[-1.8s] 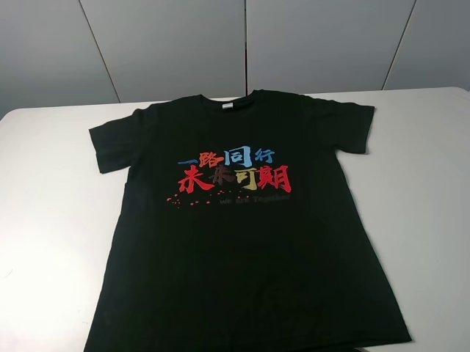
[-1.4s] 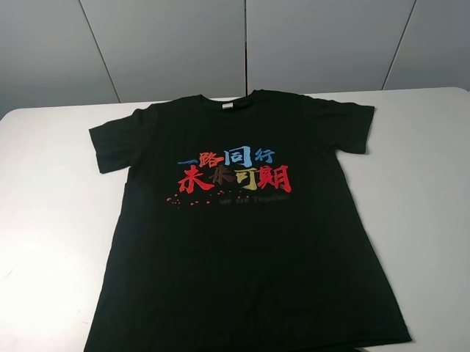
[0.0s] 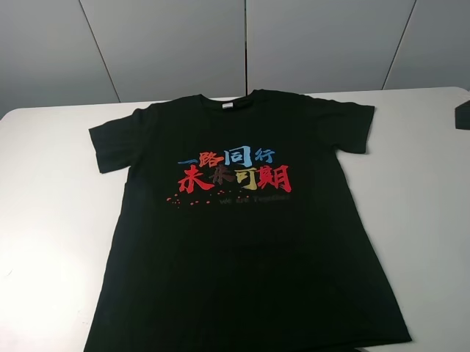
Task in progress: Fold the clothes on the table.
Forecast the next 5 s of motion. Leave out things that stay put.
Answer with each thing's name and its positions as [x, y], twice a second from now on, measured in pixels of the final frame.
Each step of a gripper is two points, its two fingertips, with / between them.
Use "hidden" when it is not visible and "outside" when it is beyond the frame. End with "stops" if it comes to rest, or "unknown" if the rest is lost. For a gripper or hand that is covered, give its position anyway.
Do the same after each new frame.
left gripper: outside [94, 149]/[90, 157] [115, 163]/[111, 170] [133, 183]/[127, 189] [146, 188]/[141, 195] [157, 182]/[150, 197] [162, 181]/[155, 202] [164, 185]/[159, 194] stops
right gripper: [455, 111]/[456, 128] [388, 129]/[391, 139] [343, 153]/[348, 161] [323, 158]/[328, 165] [303, 169]/[309, 178] [286, 187]/[292, 197] [283, 190]/[289, 200] [281, 189]/[288, 198] [287, 188]/[294, 200] [293, 187]/[301, 202] [298, 182]/[308, 201]

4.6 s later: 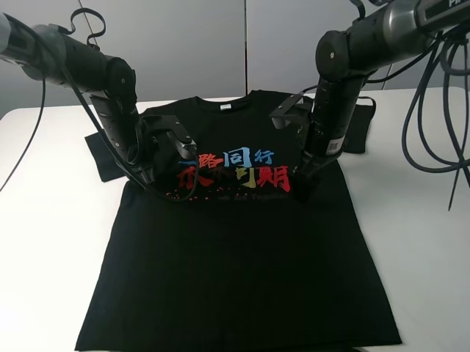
black printed T-shirt: [236, 224] [236, 224] [236, 224] [236, 223] [236, 222] [237, 203] [241, 149] [238, 86] [242, 75] [246, 84] [244, 110]
left gripper: [163, 186]/[159, 193] [163, 186]/[159, 193] [163, 186]/[159, 193] [163, 186]/[159, 193] [162, 185]/[159, 192] [167, 165]/[163, 171] [172, 105]/[169, 110] [161, 32]/[156, 37] [153, 19]/[148, 24] [149, 24]/[144, 28] [141, 57]/[134, 61]
right gripper: [295, 187]/[302, 202] [300, 181]/[310, 200] [305, 175]/[318, 198] [308, 175]/[317, 190] [311, 175]/[315, 182] [311, 155]/[315, 161] [315, 96]/[319, 101] [321, 36]/[326, 41] [332, 25]/[339, 30] [347, 34]/[354, 39] [355, 65]/[363, 69]

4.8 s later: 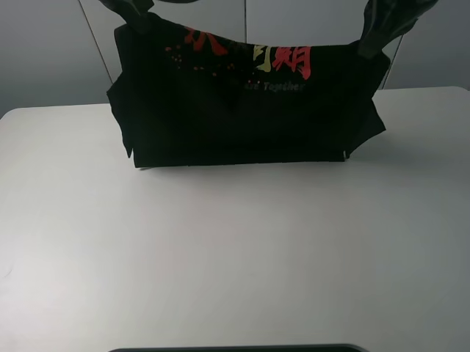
black printed T-shirt: [244, 99] [244, 134] [231, 172] [230, 194] [227, 190] [223, 183] stops
left gripper: [148, 30]/[142, 34] [126, 113]/[119, 117] [109, 177]/[102, 182] [112, 195]/[105, 200] [129, 172]/[123, 177] [140, 161]/[135, 166] [137, 164]/[139, 167] [105, 163]/[141, 162] [70, 167]/[113, 168] [62, 178]/[106, 180] [67, 183]/[110, 186]
right gripper: [359, 54]/[367, 58] [347, 91]/[356, 96] [351, 172]/[359, 176] [359, 212]/[367, 215] [339, 195]/[346, 199] [314, 173]/[321, 178] [306, 165]/[318, 170] [302, 163]/[341, 167] [300, 167]/[346, 167] [301, 169]/[351, 170] [308, 173]/[357, 179]

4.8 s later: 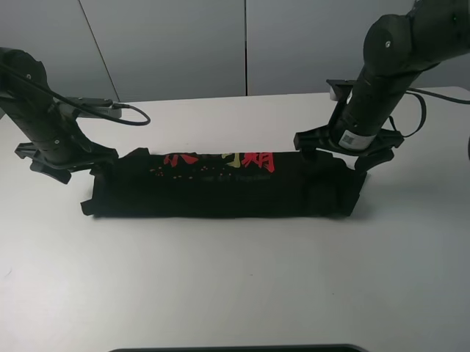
black printed T-shirt: [224, 185] [224, 185] [224, 185] [224, 184] [227, 183] [252, 182] [297, 179] [294, 175] [262, 173] [240, 185] [230, 187]
right gripper: [307, 169]/[357, 175] [308, 179]/[358, 186] [306, 186]/[354, 193] [314, 185]/[337, 188] [323, 183]/[330, 185] [346, 171]/[354, 173] [387, 147]/[394, 149] [348, 123]/[355, 127] [284, 112]/[291, 116] [224, 152]/[234, 157] [191, 155]/[221, 169]

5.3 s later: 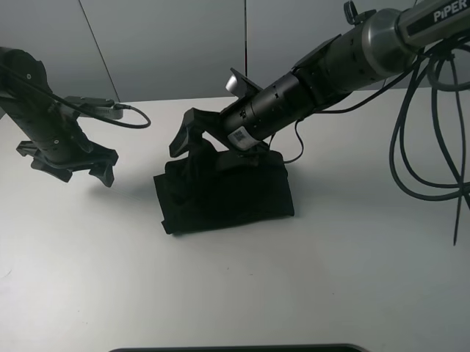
left gripper: [68, 182]/[110, 186] [70, 182]/[112, 186] [84, 179]/[125, 182] [133, 157]/[173, 163] [175, 136]/[213, 149] [172, 153]/[203, 170] [163, 164]/[190, 186] [125, 147]/[157, 174] [107, 101]/[149, 126] [53, 79]/[106, 102] outside
right gripper: [173, 156]/[214, 176] [242, 121]/[291, 112] [307, 116]/[356, 101] [331, 115]/[382, 96] [339, 113]/[393, 100] [331, 120]/[383, 112] [324, 126]/[375, 122] [324, 127]/[375, 122] [337, 103]/[393, 93] [363, 92]/[429, 79] outside

